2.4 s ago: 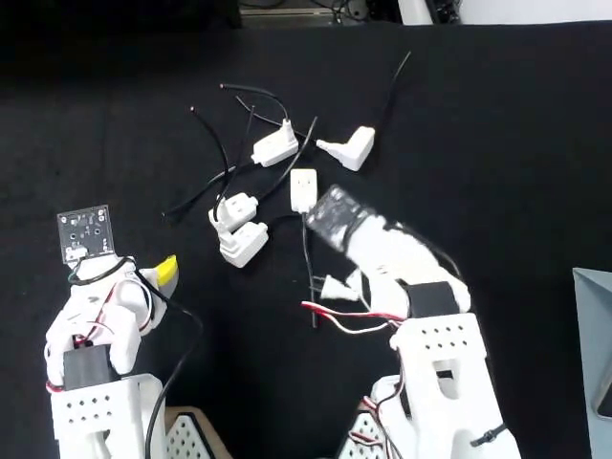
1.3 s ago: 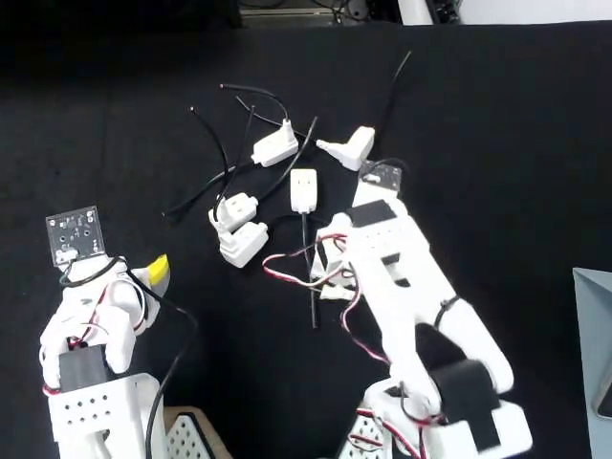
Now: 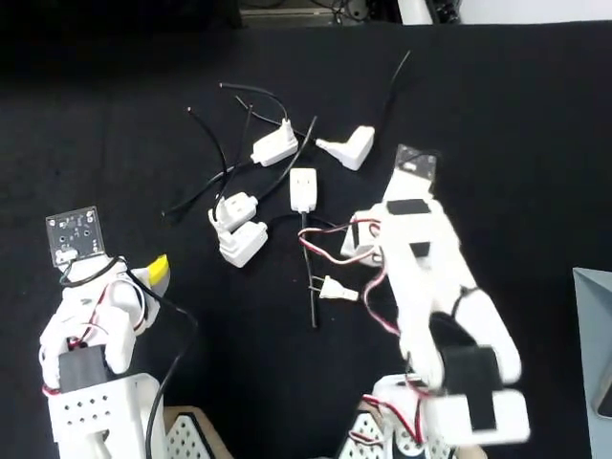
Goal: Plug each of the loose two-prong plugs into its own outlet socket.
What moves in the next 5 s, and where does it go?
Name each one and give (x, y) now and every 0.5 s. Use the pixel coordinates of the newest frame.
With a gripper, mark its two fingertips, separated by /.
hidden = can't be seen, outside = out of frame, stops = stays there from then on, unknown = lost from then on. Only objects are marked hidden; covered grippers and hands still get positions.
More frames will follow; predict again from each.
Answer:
right gripper: (368, 279)/(383, 257) (381, 292)/(401, 270) (392, 298)/(411, 278) (404, 304)/(421, 287) (415, 305)/(429, 292) (423, 299)/(436, 289) (432, 292)/(442, 286) (427, 291)/(437, 286) (414, 294)/(426, 289) (409, 290)/(425, 294) (413, 278)/(436, 290)

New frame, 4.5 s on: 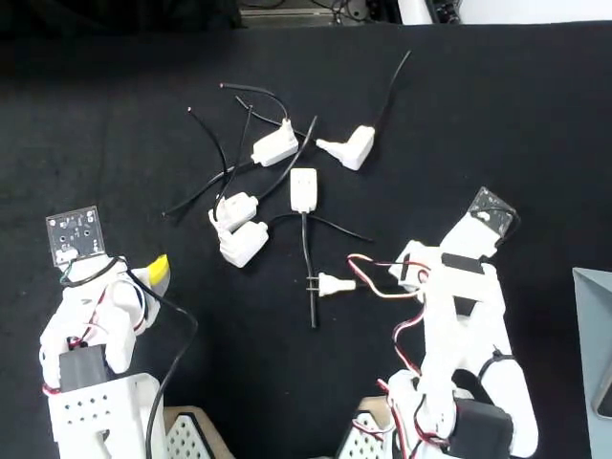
white two-prong plug with black cord: (336, 284) (336, 284) (336, 284) (336, 284) (336, 284) (342, 281) (356, 272) (358, 260) (356, 256) (355, 254) hidden
right gripper: (409, 290)/(425, 294) (413, 278)/(436, 290) (393, 275)/(421, 287) (376, 273)/(406, 284) (365, 274)/(394, 286) (362, 267)/(387, 278) (370, 249)/(390, 256) (359, 239)/(379, 241) (352, 257)/(375, 255) (349, 261)/(373, 257) (341, 263)/(363, 258)

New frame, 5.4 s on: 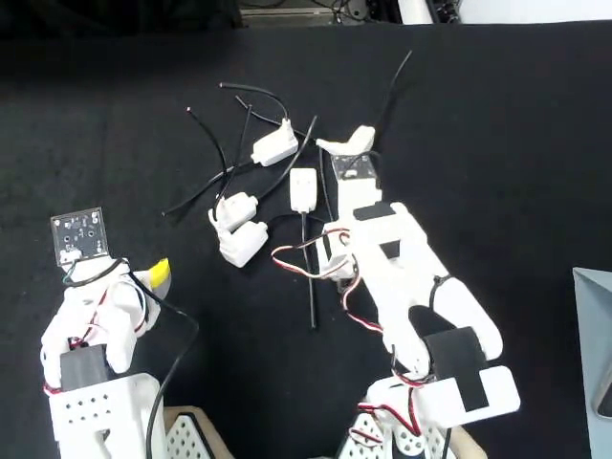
white two-prong plug with black cord: hidden hidden hidden hidden hidden hidden (314, 248) (284, 268) (267, 287) (282, 273) (357, 219)
left gripper: (168, 258)/(104, 257) (169, 260)/(105, 259) (169, 261)/(105, 259) (169, 261)/(105, 259) (169, 261)/(105, 259) (169, 261)/(105, 259) (184, 251)/(119, 246) (215, 247)/(151, 236) (249, 262)/(190, 243) (272, 272)/(209, 251) (273, 260)/(218, 238)
right gripper: (334, 265)/(355, 258) (334, 261)/(350, 256) (334, 260)/(349, 255) (334, 261)/(350, 256) (335, 262)/(350, 257) (335, 263)/(351, 258) (317, 260)/(332, 254) (278, 279)/(293, 271) (258, 298)/(272, 288) (271, 281)/(285, 273) (342, 218)/(356, 223)

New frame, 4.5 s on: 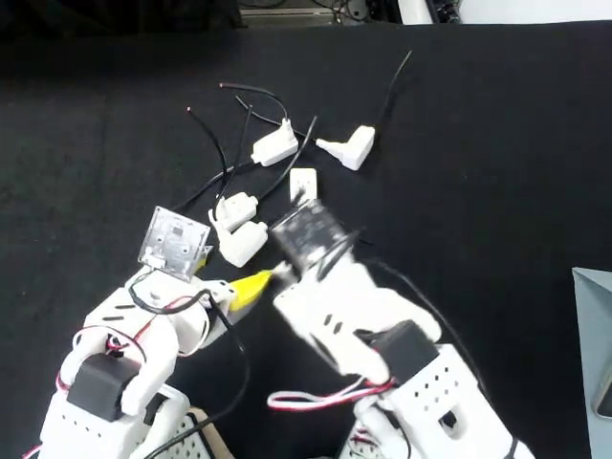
white two-prong plug with black cord: (282, 273) (357, 219) (402, 196) (413, 194) stops
white outlet socket with black cord: (303, 191) (303, 191) (303, 191) (299, 198) (293, 208) (284, 229) (258, 292) (257, 309) (253, 314) stops
left gripper: (272, 272)/(209, 251) (273, 260)/(218, 238) (292, 238)/(246, 219) (302, 226)/(271, 214) (296, 227)/(283, 222) (284, 247)/(276, 242) (251, 307)/(244, 299) (240, 321)/(234, 308) (254, 340)/(233, 302) (263, 332)/(236, 299) (266, 344)/(238, 310)
right gripper: (271, 281)/(285, 273) (342, 218)/(356, 223) (386, 191)/(399, 201) (397, 190)/(409, 200) stops

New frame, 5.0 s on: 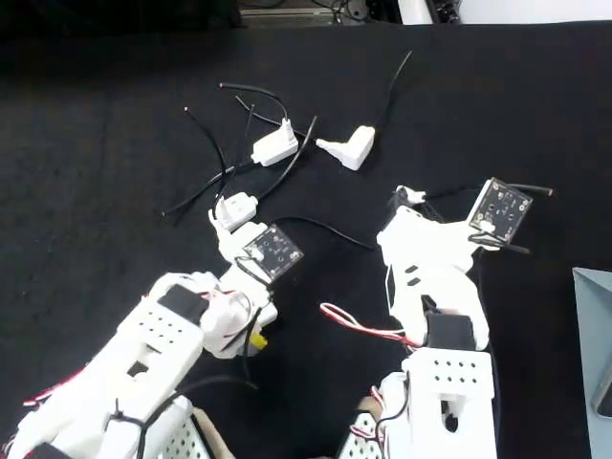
white two-prong plug with black cord: (412, 195) (412, 195) (412, 195) (412, 195) (412, 195) (412, 195) (409, 196) (391, 201) (359, 215) (316, 236) (257, 275)
white outlet socket with black cord: (253, 314) (253, 314) (248, 310) (234, 299) (221, 289) (224, 291) (230, 298) (236, 312) (235, 307) stops
left gripper: (266, 344)/(238, 310) (274, 338)/(241, 306) (265, 326)/(234, 297) (249, 310)/(216, 284) (233, 293)/(198, 271) (238, 297)/(205, 274) (246, 310)/(216, 283) (253, 325)/(222, 295) (248, 311)/(209, 283) (203, 269)/(152, 256) (176, 262)/(122, 258)
right gripper: (396, 191)/(408, 201) (396, 191)/(408, 201) (396, 191)/(408, 201) (396, 191)/(408, 201) (396, 191)/(408, 201) (396, 191)/(408, 201) (393, 192)/(406, 201) (377, 197)/(390, 206) (346, 214)/(360, 220) (304, 238)/(319, 241) (248, 280)/(262, 278)

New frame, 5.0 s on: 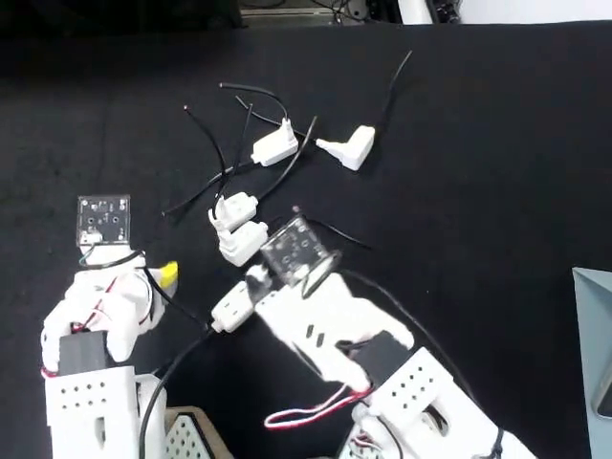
white two-prong plug with black cord: (257, 275) (246, 281) (241, 285) (243, 287) (252, 289) (251, 295) (277, 261) (304, 228) (310, 221) stops
white outlet socket with black cord: (235, 307) (235, 307) (235, 307) (235, 307) (241, 309) (241, 316) (266, 279) (291, 243) (296, 236) stops
left gripper: (176, 262)/(122, 258) (178, 270)/(124, 267) (177, 266)/(122, 264) (177, 266)/(122, 264) (177, 266)/(122, 264) (177, 266)/(122, 264) (177, 266)/(122, 264) (177, 266)/(122, 264) (127, 261)/(103, 264) (117, 275)/(108, 276) (133, 281)/(125, 280)
right gripper: (248, 280)/(262, 278) (238, 287)/(251, 283) (233, 291)/(247, 286) (234, 293)/(248, 288) (244, 294)/(258, 291) (242, 300)/(256, 296) (268, 264)/(284, 262) (293, 228)/(312, 227) (333, 214)/(354, 213) (351, 241)/(363, 241) (353, 275)/(363, 274)

